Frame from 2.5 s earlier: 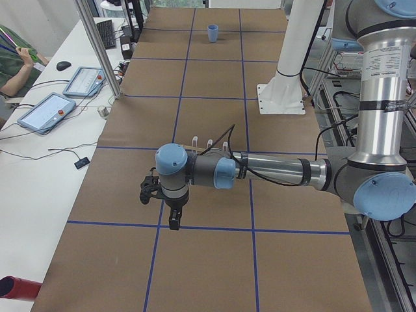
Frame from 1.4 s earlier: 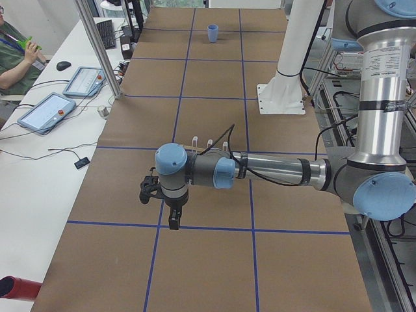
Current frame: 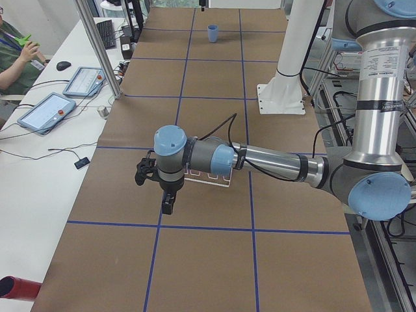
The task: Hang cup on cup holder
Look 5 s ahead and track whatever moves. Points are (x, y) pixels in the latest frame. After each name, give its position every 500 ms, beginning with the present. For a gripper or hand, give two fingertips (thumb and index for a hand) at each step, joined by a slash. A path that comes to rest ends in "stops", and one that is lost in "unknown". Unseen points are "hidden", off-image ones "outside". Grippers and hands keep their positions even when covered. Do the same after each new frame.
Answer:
light blue cup: (213, 34) (213, 34) (213, 34) (213, 34) (213, 34) (211, 33) (209, 31) (194, 28) (190, 25) (197, 24) (207, 23)
person's hand: (27, 43)/(33, 42) (27, 44)/(33, 43) (26, 44)/(32, 42) (25, 44)/(31, 42) (23, 42)/(29, 40) (22, 41)/(27, 38) stops
robot's left gripper: (170, 212)/(176, 190) (170, 212)/(176, 190) (170, 213)/(176, 191) (170, 212)/(176, 190) (169, 212)/(176, 190) (169, 212)/(176, 190) (168, 210)/(174, 188) (153, 195)/(162, 174) (146, 152)/(153, 133) (165, 117)/(168, 96) (181, 81)/(180, 61)
robot's right gripper: (203, 12)/(201, 7) (208, 20)/(205, 15) (211, 25)/(207, 21) (213, 29)/(209, 25) (213, 30)/(210, 27) (212, 30)/(211, 29) (208, 27)/(208, 27) (194, 25)/(194, 25) (191, 24)/(191, 25) (200, 24)/(200, 25) (212, 26)/(212, 26)

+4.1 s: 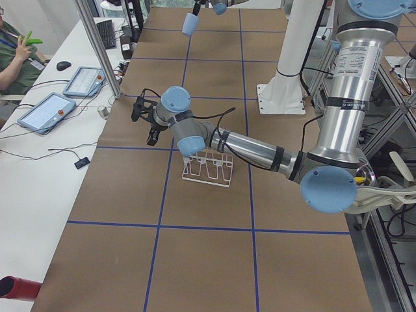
light blue cup: (190, 25) (200, 24) (210, 23) (220, 21) (222, 22) (224, 22) stops
robot's left gripper: (149, 142)/(155, 123) (170, 108)/(172, 87) (185, 74)/(183, 54) (201, 54)/(197, 35) (213, 44)/(209, 27) (220, 41)/(216, 24) (225, 40)/(221, 24) (226, 39)/(222, 23) (227, 37)/(223, 22) stops
robot's right gripper: (192, 24)/(192, 25) (204, 24)/(204, 25) (214, 26)/(214, 27) (221, 28)/(221, 28) (224, 29)/(224, 30) (224, 31)/(224, 31) (225, 32)/(225, 32) (225, 32)/(225, 33) (226, 32)/(225, 34) (227, 26)/(226, 39) (225, 23)/(223, 39)

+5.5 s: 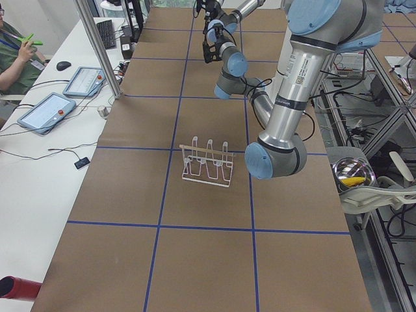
light blue cup: (215, 31) (204, 44) (192, 58) (181, 72) (185, 89) (190, 107) (193, 122) (191, 127) (190, 131) (190, 136) (192, 141)
robot's left gripper: (216, 41)/(215, 27) (201, 56)/(202, 41) (190, 62)/(193, 49) (181, 74)/(186, 63) (180, 92)/(186, 83) (189, 111)/(194, 102) (190, 121)/(193, 112) (187, 126)/(191, 117) (187, 129)/(190, 120) (187, 135)/(191, 125) (185, 142)/(189, 131)
robot's right gripper: (207, 21)/(205, 35) (185, 19)/(184, 24) (178, 12)/(177, 10) (183, 11)/(181, 5) (192, 10)/(190, 4) (196, 10)/(194, 4) stops

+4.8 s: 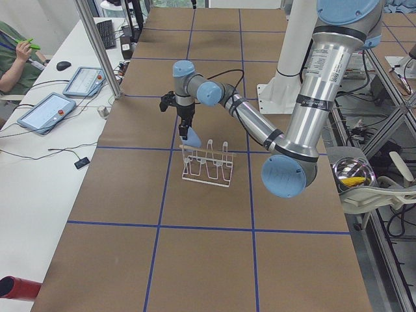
light blue cup: (190, 138) (195, 144) (196, 145) hidden hidden hidden (196, 145) stops
robot's left gripper: (186, 139)/(190, 130) (184, 142)/(189, 128) (179, 135)/(184, 119) (171, 151)/(178, 134) (162, 206)/(169, 184) (165, 232)/(173, 208) (163, 230)/(171, 207) (164, 229)/(172, 207) (164, 230)/(172, 207) (164, 229)/(172, 207) (169, 229)/(175, 206)
robot's right gripper: (195, 10)/(193, 4) (195, 10)/(193, 3) (195, 10)/(193, 3) (196, 9)/(193, 2) (198, 7)/(197, 1) (203, 5)/outside (206, 2)/outside (210, 3)/outside (209, 5)/outside stops

